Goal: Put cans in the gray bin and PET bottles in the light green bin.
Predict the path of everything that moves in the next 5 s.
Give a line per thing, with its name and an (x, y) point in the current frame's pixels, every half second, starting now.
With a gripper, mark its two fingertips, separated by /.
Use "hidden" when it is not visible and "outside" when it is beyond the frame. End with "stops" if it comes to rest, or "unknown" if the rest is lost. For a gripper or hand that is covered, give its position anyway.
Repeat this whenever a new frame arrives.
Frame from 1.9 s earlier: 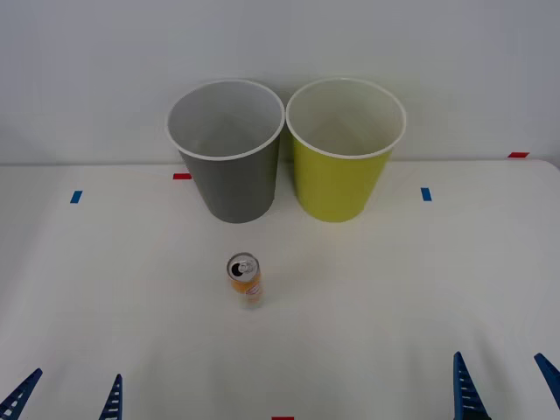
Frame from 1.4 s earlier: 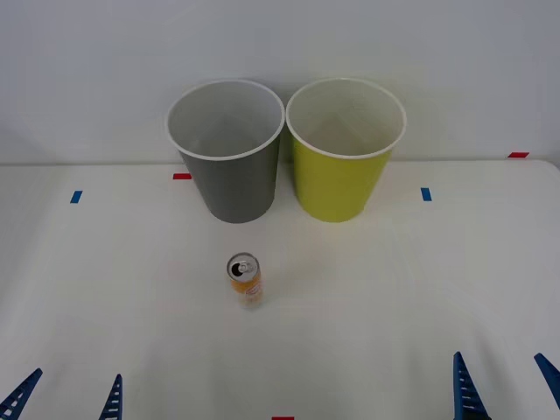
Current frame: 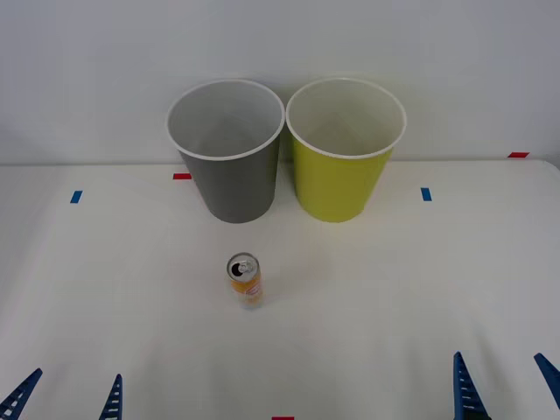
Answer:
robot's left gripper: (116, 379)/(42, 373) (116, 379)/(42, 373) (116, 379)/(43, 373) (138, 375)/(70, 362) (185, 360)/(129, 331) (212, 337)/(163, 304) (234, 323)/(188, 288) (252, 313)/(207, 277) (262, 297)/(218, 263) (273, 288)/(229, 255) (264, 275)/(244, 261)

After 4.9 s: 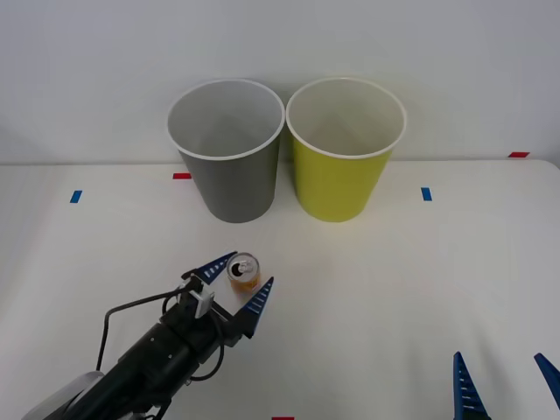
orange soda can: (246, 280) (241, 281) (242, 267) (213, 245) (175, 213) (155, 133) (172, 59) (209, 37) (223, 49) (226, 51) (219, 89)
robot's left gripper: (269, 279)/(239, 257) (253, 269)/(252, 268) (257, 253)/(256, 253) (224, 233)/(223, 232) (187, 201)/(185, 200) (168, 117)/(166, 116) (185, 25)/(184, 24) (226, 18)/(225, 18) (234, 36)/(233, 36) (237, 39)/(236, 39) (249, 40)/(226, 33)

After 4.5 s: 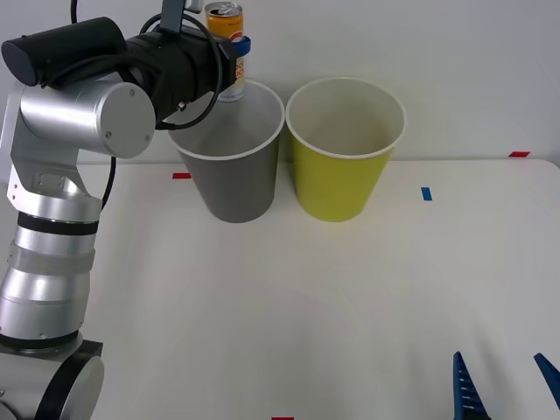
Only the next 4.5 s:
orange soda can: (226, 52) (218, 92) (211, 132) (206, 159) hidden hidden hidden hidden hidden hidden
robot's left gripper: (237, 39)/(236, 39) (250, 40)/(224, 33) (238, 53)/(176, 29) (198, 122)/(131, 94) (186, 193)/(125, 170) (172, 199)/(110, 182) (179, 272)/(118, 255) (160, 323)/(94, 308) (138, 365)/(69, 357) (130, 378)/(58, 372)

